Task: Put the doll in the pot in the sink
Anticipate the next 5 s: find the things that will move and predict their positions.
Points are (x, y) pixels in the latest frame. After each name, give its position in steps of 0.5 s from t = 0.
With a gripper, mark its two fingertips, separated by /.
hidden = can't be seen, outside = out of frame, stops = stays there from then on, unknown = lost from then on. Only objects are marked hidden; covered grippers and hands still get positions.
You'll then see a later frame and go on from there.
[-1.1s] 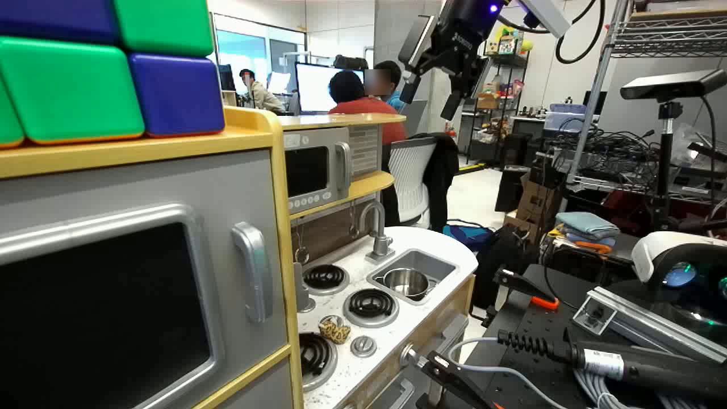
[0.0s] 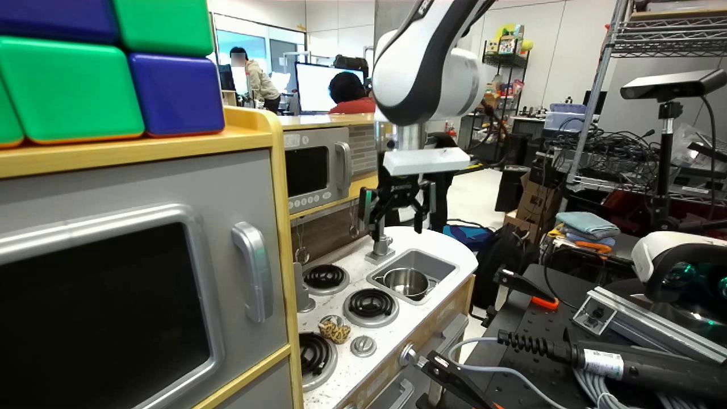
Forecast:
small leopard-print plush doll: (334, 331) (334, 331) (334, 331) (334, 331) (341, 332) (339, 330) (343, 336) stops
gripper: (417, 232)/(379, 240) (395, 250)/(358, 260) (400, 278)/(363, 291) (370, 301)/(332, 314) (358, 312)/(321, 326) (347, 317)/(327, 321) (339, 322)/(332, 323) (341, 319)/(331, 319) (357, 287)/(325, 286) (357, 299)/(313, 299) (372, 319)/(328, 321)

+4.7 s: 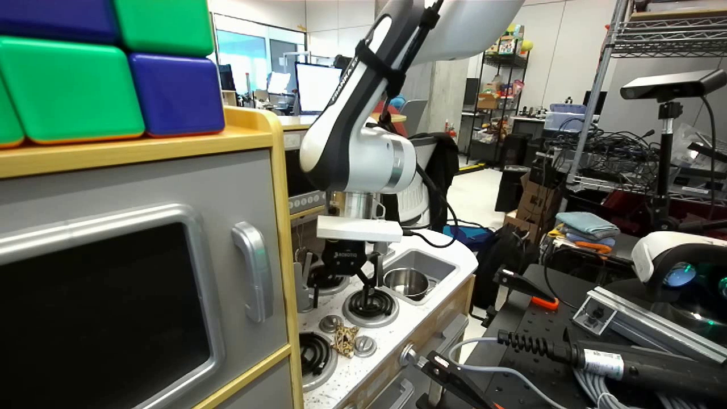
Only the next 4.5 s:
small leopard-print plush doll: (345, 340) (345, 340) (340, 339) (332, 331) (339, 297) (360, 254) (384, 252) (393, 266) (400, 281) (403, 290)
gripper: (364, 305)/(319, 306) (372, 327)/(329, 329) (360, 339)/(319, 342) (338, 340)/(320, 340) (343, 320)/(335, 320) (361, 267)/(355, 266) (389, 262)/(384, 261) (396, 287)/(388, 285) (407, 291)/(380, 287) (419, 322)/(379, 328)

